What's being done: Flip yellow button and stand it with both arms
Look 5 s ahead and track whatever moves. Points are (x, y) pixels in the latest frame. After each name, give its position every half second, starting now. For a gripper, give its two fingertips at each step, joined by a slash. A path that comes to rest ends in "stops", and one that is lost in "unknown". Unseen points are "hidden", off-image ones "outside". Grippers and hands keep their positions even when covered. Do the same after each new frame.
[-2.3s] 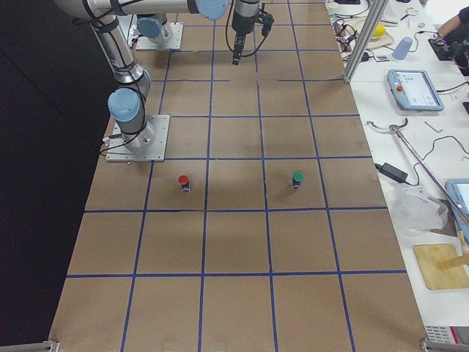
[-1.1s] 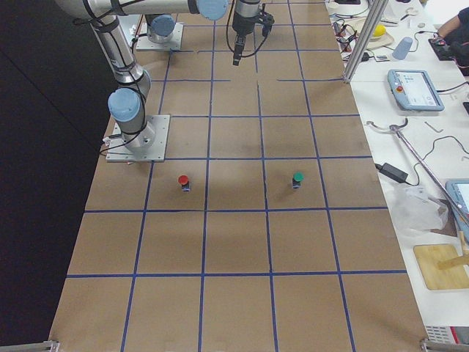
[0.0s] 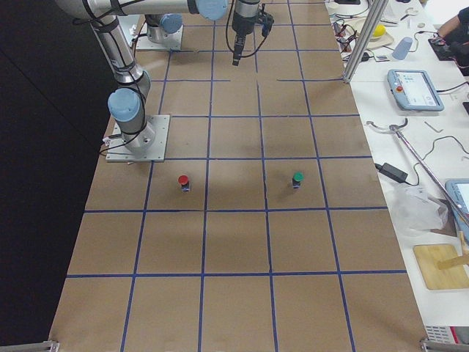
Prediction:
robot gripper: (235, 65)/(235, 62) (235, 65)/(235, 62) (238, 66)/(239, 62) (244, 65)/(243, 62) (251, 64)/(248, 60) (250, 38)/(247, 34) (247, 20)/(244, 15) (241, 16)/(239, 12) (236, 13)/(234, 8) (233, 11)/(231, 7) (232, 11)/(231, 7)

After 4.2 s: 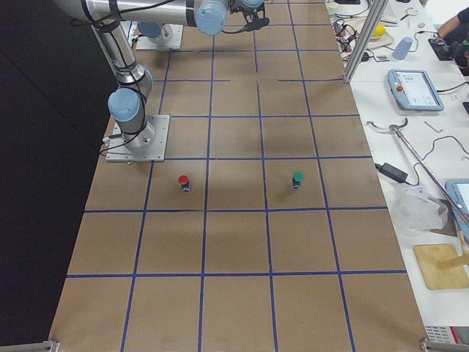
yellow push button: hidden hidden hidden hidden hidden hidden (243, 37) (245, 63) (248, 96) (253, 141) (254, 156)
robot gripper: (233, 11)/(232, 7) (232, 11)/(231, 7) (232, 11)/(231, 7) (232, 11)/(231, 7) (232, 11)/(232, 8) (237, 24)/(236, 20) (242, 38)/(240, 33) (246, 66)/(243, 61) (249, 98)/(246, 95) (254, 143)/(251, 140) (255, 158)/(252, 155)

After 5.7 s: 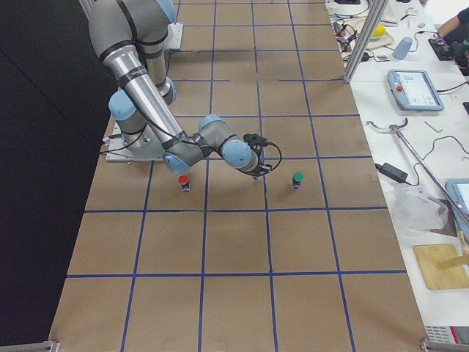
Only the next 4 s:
yellow push button: (255, 173) (252, 175) (249, 178) stops
robot gripper: (257, 175)/(254, 172) (254, 178)/(250, 174) (252, 181)/(247, 177) (252, 182)/(247, 178) (265, 176)/(261, 173) (261, 140)/(258, 136) (252, 98)/(251, 95) (245, 85)/(245, 82) (239, 72)/(239, 69)

